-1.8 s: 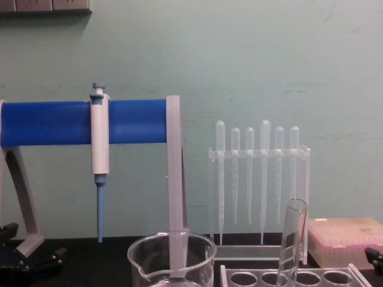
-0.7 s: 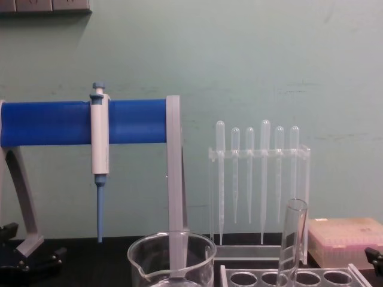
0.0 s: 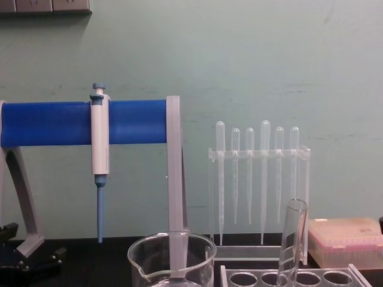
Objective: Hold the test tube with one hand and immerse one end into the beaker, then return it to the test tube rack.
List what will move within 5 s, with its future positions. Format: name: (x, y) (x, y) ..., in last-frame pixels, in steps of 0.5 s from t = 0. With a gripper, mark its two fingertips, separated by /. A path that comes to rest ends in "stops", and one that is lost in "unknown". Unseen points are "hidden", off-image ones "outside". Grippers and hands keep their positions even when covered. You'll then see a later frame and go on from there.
glass test tube: (287, 273) (287, 273) (287, 273) (287, 273) (287, 273) (287, 273) (287, 273) (288, 272) (290, 263) (293, 224) (298, 184)
robot's right gripper: outside outside (364, 285)/outside (309, 273)/(337, 227) (278, 261)/(309, 221) (265, 263)/(297, 224) (265, 261)/(294, 225) (273, 250)/(288, 232) (280, 245)/(287, 236) (292, 205)/(299, 198) (290, 143)/(296, 139)

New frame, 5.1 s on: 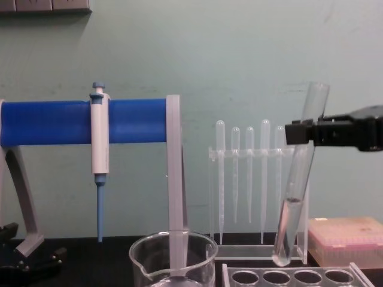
glass test tube: (300, 176) (307, 173) stops
robot's right gripper: (292, 137)/(297, 133) (300, 131)/(305, 128) (299, 137)/(303, 133) stops

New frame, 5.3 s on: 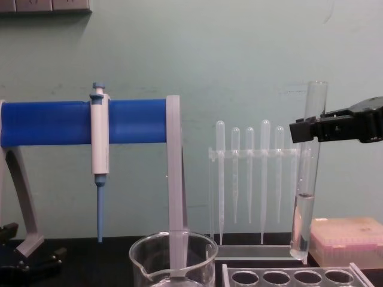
glass test tube: (308, 171) (308, 171) (307, 170) (268, 145) (209, 144) (183, 184) (182, 221) (181, 236) (180, 240) stops
robot's right gripper: (298, 135)/(302, 131) (298, 135)/(302, 131) (298, 135)/(302, 131) (262, 108)/(266, 104) (189, 98)/(195, 95) (170, 150)/(177, 145) (168, 194)/(174, 188) (168, 206)/(174, 199) (164, 212)/(170, 204) stops

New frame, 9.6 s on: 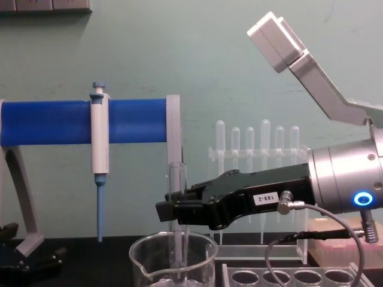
glass test tube: (178, 241) (178, 241) (178, 241) (178, 241) (178, 241) (178, 241) (178, 241) (178, 241) (178, 200) (187, 160) (231, 167)
robot's right gripper: (164, 211)/(171, 204) (164, 211)/(171, 204) (164, 211)/(171, 204) (164, 211)/(171, 204) (164, 211)/(171, 204) (164, 211)/(171, 204) (164, 211)/(171, 204) (164, 211)/(171, 204) (163, 190)/(169, 183) (171, 100)/(178, 95) (223, 77)/(229, 73)

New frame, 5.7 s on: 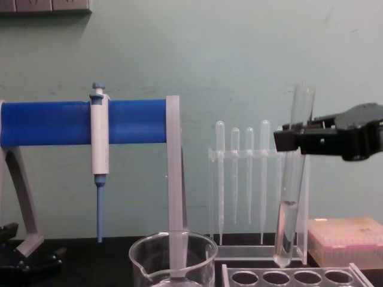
glass test tube: (293, 177) (293, 204) (293, 225) (292, 239) (292, 251) (293, 255) (293, 258) (291, 271) stops
robot's right gripper: (282, 146)/(288, 140) (279, 176)/(285, 170) (281, 197)/(287, 190) (280, 212)/(286, 204) (280, 225)/(285, 217) (280, 229)/(286, 221) (278, 229)/(286, 218) (270, 237)/(290, 209) (271, 154)/(303, 133) (334, 138)/(382, 126) (367, 169)/outside

